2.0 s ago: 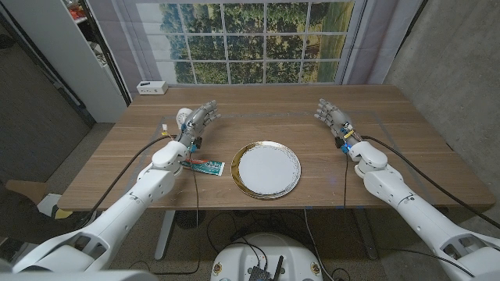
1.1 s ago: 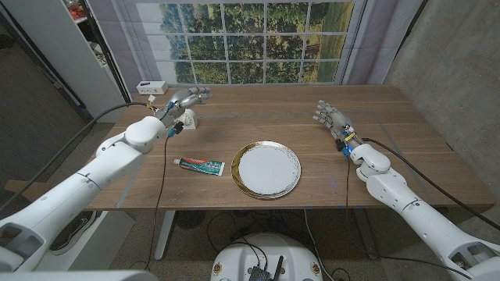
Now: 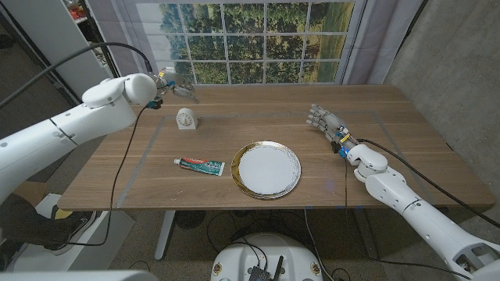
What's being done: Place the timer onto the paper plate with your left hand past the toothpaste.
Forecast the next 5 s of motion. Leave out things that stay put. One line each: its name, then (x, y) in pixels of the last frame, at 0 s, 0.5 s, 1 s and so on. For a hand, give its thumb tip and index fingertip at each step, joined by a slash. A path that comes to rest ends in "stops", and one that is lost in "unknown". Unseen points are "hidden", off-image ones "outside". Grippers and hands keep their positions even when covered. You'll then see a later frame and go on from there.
small white timer: (187, 119) (187, 119) (187, 119) (187, 119) (187, 119) (187, 119) (187, 119) (187, 119) (185, 113) (186, 100) (190, 87)
left robot hand: (198, 101)/(195, 88) (188, 103)/(187, 91) (184, 109)/(185, 95) (184, 112)/(186, 99) (184, 115)/(188, 102) (185, 118)/(190, 106) (187, 120)/(192, 108) (187, 120)/(193, 110) (186, 113)/(192, 104) (185, 99)/(193, 90) (189, 86)/(197, 77)
right robot hand: (307, 122)/(312, 105) (302, 124)/(307, 108) (301, 126)/(305, 110) (301, 127)/(306, 112) (301, 129)/(306, 113) (301, 131)/(307, 114) stops

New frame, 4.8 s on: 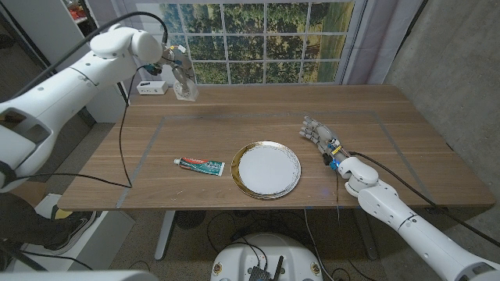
small white timer: (186, 90) (197, 84) (208, 82) (221, 87) (232, 95) (242, 105) (249, 115) (254, 127) (259, 139) (263, 151) (264, 153)
left robot hand: (185, 89)/(193, 80) (196, 83)/(204, 73) (207, 80)/(215, 70) (219, 84)/(228, 74) (229, 93)/(239, 82) (237, 102)/(248, 93) (243, 112)/(256, 105) (248, 125)/(261, 117) (253, 137)/(267, 130) (257, 149)/(271, 142) (257, 152)/(272, 146)
right robot hand: (300, 133)/(305, 117) (299, 134)/(305, 118) (300, 135)/(306, 119) (302, 135)/(309, 120) (304, 134)/(311, 118) (305, 129)/(312, 114) (304, 125)/(311, 110) stops

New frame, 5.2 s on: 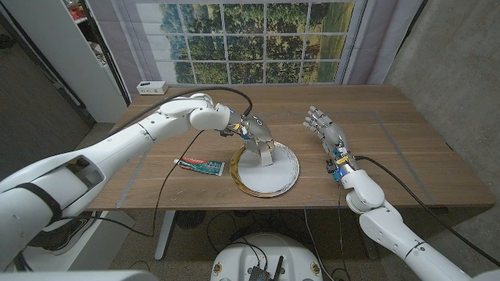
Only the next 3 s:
left robot hand: (258, 152)/(273, 148) (257, 152)/(273, 148) (255, 151)/(274, 146) (255, 147)/(274, 131) (260, 135)/(272, 112) (255, 116)/(264, 94) (247, 102)/(250, 81)
right robot hand: (304, 123)/(311, 107) (303, 123)/(311, 107) (302, 123)/(309, 106) (300, 120)/(307, 103) (297, 117)/(304, 100) (297, 114)/(303, 97) (298, 113)/(305, 96)

